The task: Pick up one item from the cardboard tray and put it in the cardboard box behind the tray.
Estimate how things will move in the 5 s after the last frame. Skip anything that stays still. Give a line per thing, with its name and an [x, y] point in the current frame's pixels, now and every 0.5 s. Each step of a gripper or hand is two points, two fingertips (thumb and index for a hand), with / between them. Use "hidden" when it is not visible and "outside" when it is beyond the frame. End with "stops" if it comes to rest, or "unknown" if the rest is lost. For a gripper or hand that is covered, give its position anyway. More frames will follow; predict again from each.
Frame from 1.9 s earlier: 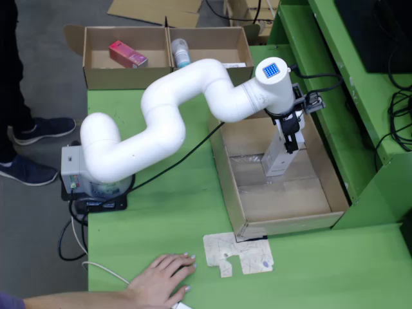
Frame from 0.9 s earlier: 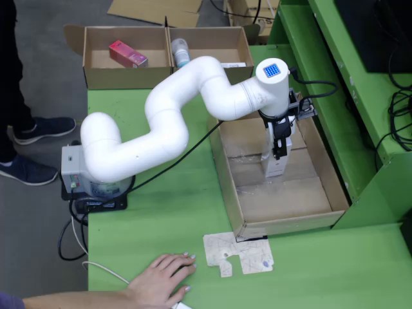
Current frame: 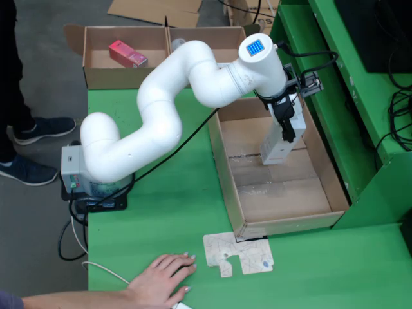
white rectangular carton: [283, 138] [295, 128] [288, 133] [281, 138] [271, 143] [265, 134] [258, 119] [247, 109] [244, 98] [240, 87] [237, 77]
black robot gripper: [290, 140]/[286, 125] [299, 132]/[295, 116] [293, 136]/[289, 120] [288, 141]/[284, 124] [280, 145]/[276, 128] [272, 136]/[268, 119] [261, 121]/[258, 105] [253, 111]/[250, 95] [252, 97]/[249, 82] [249, 85]/[246, 70] [246, 75]/[243, 60]

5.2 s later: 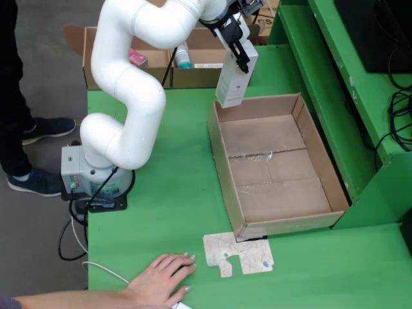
white rectangular carton: [236, 73] [236, 73] [226, 79] [217, 63] [205, 48] [192, 30] [187, 26] [185, 20] [184, 13] [186, 8] [186, 13]
black robot gripper: [245, 71]/[242, 57] [245, 71]/[242, 57] [235, 77]/[232, 62] [225, 61]/[223, 46] [214, 44]/[212, 31] [203, 26]/[202, 13] [198, 22]/[196, 9] [196, 15]/[195, 5] [196, 7]/[194, 0] outside [197, 8]/[195, 1]

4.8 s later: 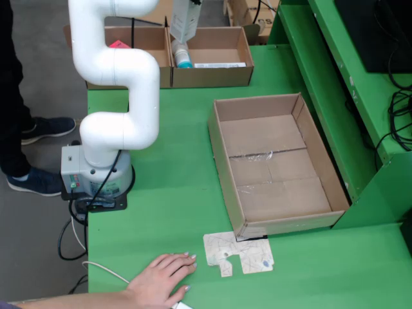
white rectangular carton: [186, 10] [186, 18] [185, 18] [185, 19] [183, 19] [176, 15] [165, 9] [160, 12] [159, 17] stops
black robot gripper: [198, 4]/[196, 0] [196, 15]/[195, 3] [195, 17]/[193, 4] [194, 18]/[192, 6] [191, 18]/[190, 6] [185, 15]/[184, 4] [176, 10]/[174, 0] [169, 13]/[168, 2] [167, 17]/[166, 6] stops

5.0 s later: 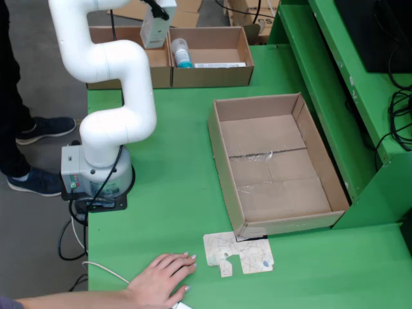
white rectangular carton: [158, 19] [156, 21] [154, 26] [154, 26] [156, 26] [156, 26] [156, 26] [149, 35] [121, 69] stops
black robot gripper: [165, 19]/[164, 8] [164, 21]/[162, 9] [162, 25]/[160, 14] [162, 25]/[160, 14] [163, 25]/[162, 14] [164, 25]/[162, 14] [164, 25]/[162, 13] [163, 27]/[162, 11] [163, 30]/[161, 2] stops
human hand: [189, 287]/[196, 265] [189, 287]/[196, 265] [189, 287]/[196, 265] [189, 287]/[196, 265] [189, 287]/[196, 265] [189, 287]/[196, 265] [190, 287]/[196, 265] [190, 287]/[195, 268] [178, 292]/[186, 283] [151, 308]/[155, 302] [147, 308]/[152, 303]

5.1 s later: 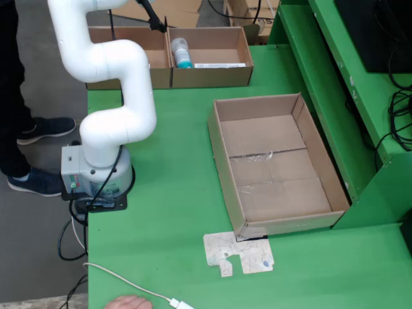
black robot gripper: [162, 31]/[160, 2] [164, 31]/[162, 2] [172, 34]/[170, 4] [190, 47]/[187, 17] [206, 61]/[203, 30] [213, 76]/[210, 44] [215, 79]/[212, 47] [221, 80]/[217, 48] [224, 95]/[221, 62] [221, 116]/[218, 81] [220, 131]/[217, 95]

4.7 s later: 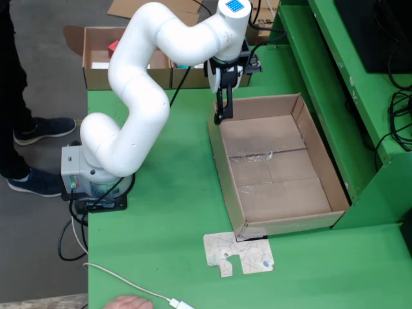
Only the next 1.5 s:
black robot gripper: [218, 123]/[216, 88] [221, 136]/[218, 100] [223, 147]/[221, 110] [223, 152]/[220, 114]

